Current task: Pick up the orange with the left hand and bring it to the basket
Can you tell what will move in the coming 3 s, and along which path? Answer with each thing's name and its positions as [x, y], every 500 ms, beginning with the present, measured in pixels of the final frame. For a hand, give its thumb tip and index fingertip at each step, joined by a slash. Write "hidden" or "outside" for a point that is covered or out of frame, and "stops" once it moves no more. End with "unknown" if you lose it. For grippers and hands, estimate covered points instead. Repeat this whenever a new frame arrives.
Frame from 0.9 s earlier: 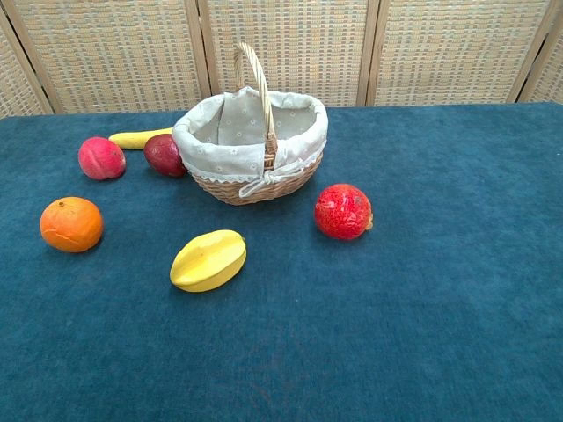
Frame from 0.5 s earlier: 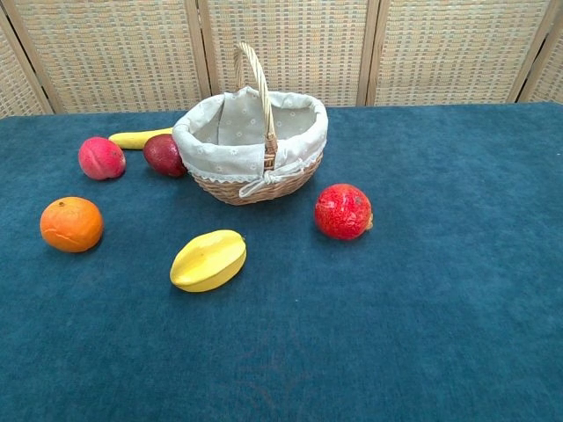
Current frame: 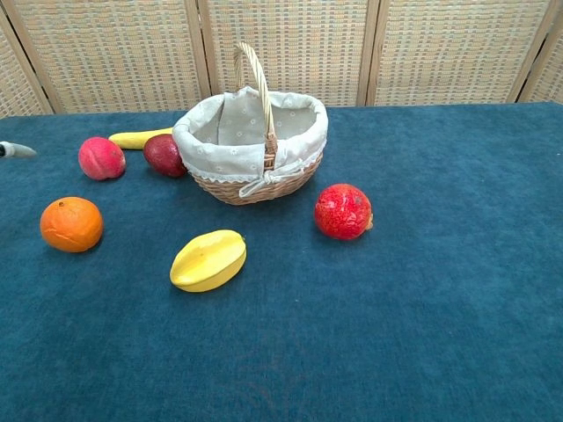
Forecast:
orange: [71, 224] [72, 222] [72, 140] [135, 85] [216, 121] [256, 158] [256, 158]
left robot hand: [0, 211]/[36, 153] [48, 233]/[77, 184] [71, 162]/[88, 112] [138, 105]/[146, 56] [184, 92]/[191, 29] [187, 81]/[195, 0] outside

